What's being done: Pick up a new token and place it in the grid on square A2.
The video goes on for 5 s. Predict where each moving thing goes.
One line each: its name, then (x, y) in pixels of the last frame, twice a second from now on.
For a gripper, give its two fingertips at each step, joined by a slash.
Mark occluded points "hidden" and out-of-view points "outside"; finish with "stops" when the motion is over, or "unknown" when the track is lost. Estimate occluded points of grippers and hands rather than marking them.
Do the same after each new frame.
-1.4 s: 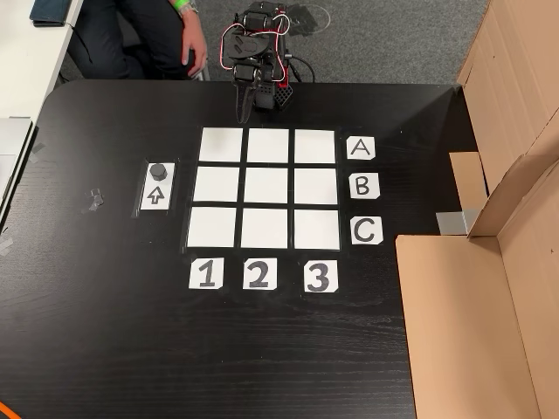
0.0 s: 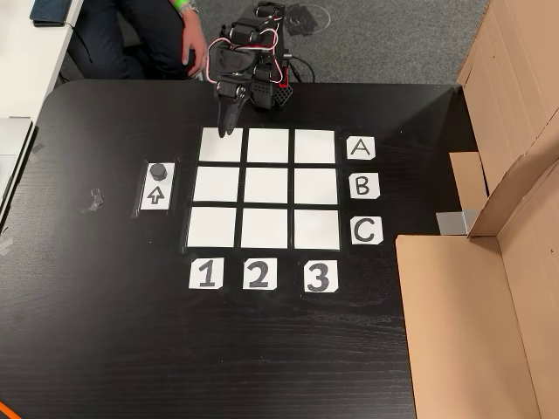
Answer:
gripper: (228, 139)/(227, 140) (210, 144)/(208, 145) (183, 157)/(179, 159) (172, 157)/(167, 160) (161, 153)/(154, 157) (159, 159)/(153, 163) (160, 161)/(154, 166) (159, 163)/(154, 168) (158, 168)/(153, 173) (161, 171)/(157, 176) (164, 173)/(159, 178)

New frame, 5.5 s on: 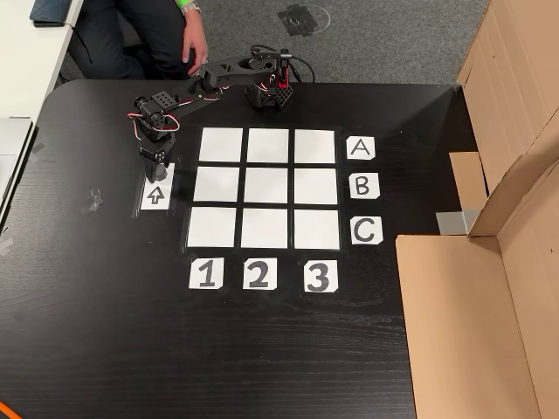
dark grey token: (160, 172) (160, 172) (159, 170) (159, 167) (180, 165) (210, 158) (245, 142) (259, 130) (262, 130) (265, 134) (266, 137)
gripper: (163, 173)/(158, 178) (162, 172)/(159, 176) (162, 171)/(162, 171) (161, 168)/(161, 168) (176, 167)/(176, 168) (215, 160)/(215, 160) (252, 139)/(252, 139) (259, 125)/(259, 125) (260, 129)/(260, 129) (262, 133)/(262, 133) (264, 136)/(264, 136)

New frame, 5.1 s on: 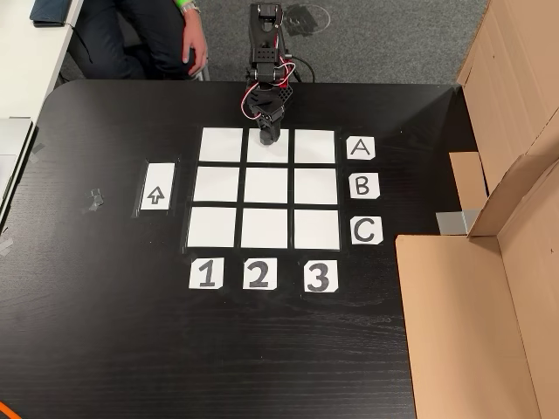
gripper: (264, 136)/(264, 136) (263, 139)/(263, 139) (263, 138)/(263, 138) (263, 139)/(267, 141) (263, 138)/(268, 142) (262, 134)/(267, 138) (262, 128)/(265, 130) (262, 125)/(261, 124) (252, 109)/(250, 106) (228, 71)/(224, 65) (210, 63)/(205, 57)

